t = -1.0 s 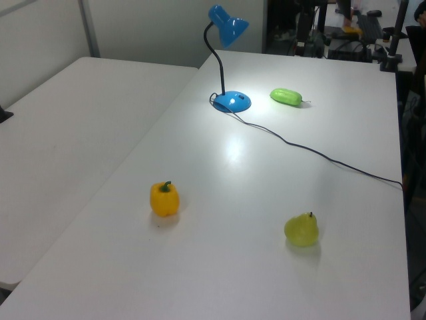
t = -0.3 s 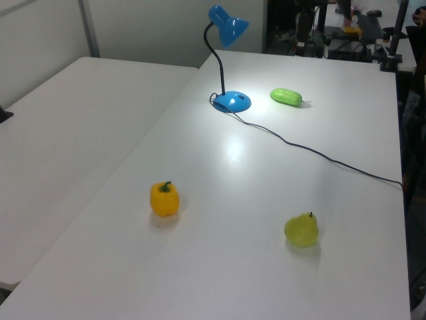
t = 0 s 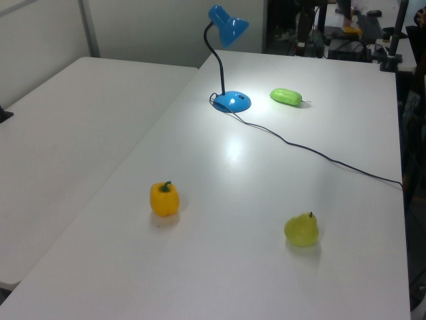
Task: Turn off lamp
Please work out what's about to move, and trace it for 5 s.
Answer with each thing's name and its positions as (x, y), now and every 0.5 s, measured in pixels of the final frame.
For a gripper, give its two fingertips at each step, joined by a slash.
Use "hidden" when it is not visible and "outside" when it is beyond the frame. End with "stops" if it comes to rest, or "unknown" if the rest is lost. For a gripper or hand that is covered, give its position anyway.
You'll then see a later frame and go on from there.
gripper: (303, 44)/(299, 55) (302, 49)/(300, 56) (301, 54)/(300, 56) (302, 60)/(302, 60) (308, 72)/(308, 72) (309, 80)/(309, 80) (286, 85)/(286, 85) (264, 82)/(264, 82) (252, 83)/(252, 83) (246, 83)/(245, 83) (241, 87)/(241, 87)

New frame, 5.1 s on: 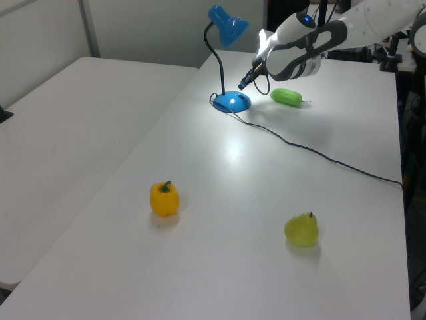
gripper: (241, 88)/(241, 88) (240, 90)/(240, 90) (241, 92)/(241, 92) (239, 95)/(239, 95) (240, 96)/(240, 96) (247, 102)/(247, 102) (259, 106)/(258, 107) (296, 83)/(290, 89) (347, 45)/(332, 48) (346, 17)/(331, 20) (325, 31)/(316, 39)

